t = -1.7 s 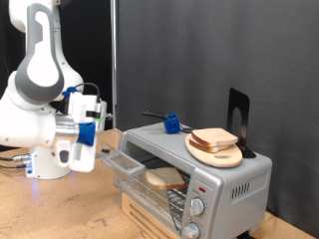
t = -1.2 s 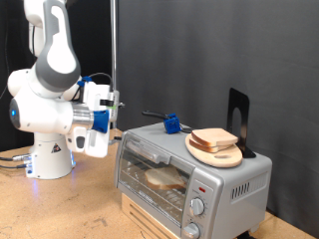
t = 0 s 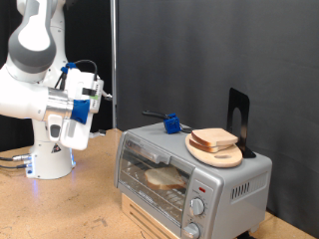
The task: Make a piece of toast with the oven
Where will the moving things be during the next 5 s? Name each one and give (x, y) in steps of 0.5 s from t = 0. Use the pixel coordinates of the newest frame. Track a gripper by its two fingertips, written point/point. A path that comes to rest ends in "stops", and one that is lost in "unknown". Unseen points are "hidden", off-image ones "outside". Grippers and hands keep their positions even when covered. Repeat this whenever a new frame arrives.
gripper: (106, 129)/(111, 104) (113, 133)/(120, 108) (108, 156)/(117, 131) (106, 161)/(114, 134) (106, 186)/(114, 157) (111, 199)/(120, 170) (138, 214)/(146, 183) (149, 237)/(158, 206) outside/(161, 213) outside/(164, 223) outside/(165, 225)

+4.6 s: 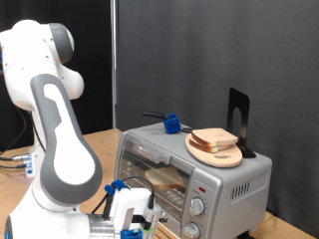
gripper: outside/(165, 224) outside/(165, 225) outside/(173, 221) outside/(185, 221) outside/(187, 219) outside/(187, 217) outside/(189, 220) outside/(191, 225) (190, 237)/(190, 234) stops

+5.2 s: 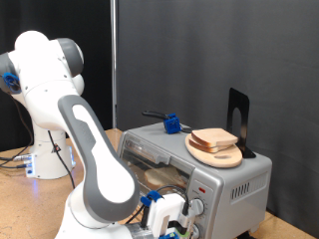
gripper: (189, 236)/(189, 236) (189, 235)/(189, 235) (189, 235)/(189, 235) (195, 237)/(195, 237) outside/(196, 237) outside/(191, 231) outside/(191, 228) outside/(190, 232) outside/(183, 226) outside/(174, 225) outside/(150, 216)

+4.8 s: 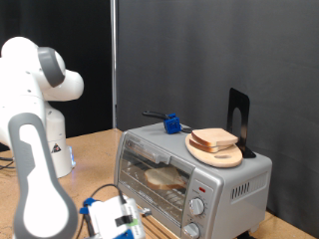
gripper: outside/(152, 218) outside/(153, 218) outside/(157, 219) outside/(154, 218) outside/(153, 219) (144, 236)/(152, 217) (127, 223)/(132, 202) (142, 225)/(151, 212) (152, 227)/(165, 218) outside/(168, 225) outside/(174, 229)

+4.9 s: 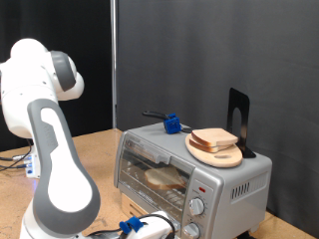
gripper: outside/(175, 230) outside/(173, 222) outside/(176, 224) outside/(184, 223) outside/(187, 227) outside/(191, 223) outside/(192, 221) outside/(193, 222) (191, 237)/(194, 228) (193, 234)/(193, 234) (192, 235)/(193, 235)

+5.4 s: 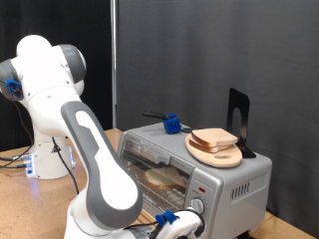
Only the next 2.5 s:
gripper: (192, 235)/(192, 235) (191, 235)/(191, 235) (190, 235)/(190, 235) (190, 235)/(190, 235) (184, 237)/(187, 236) (169, 237)/(187, 231)

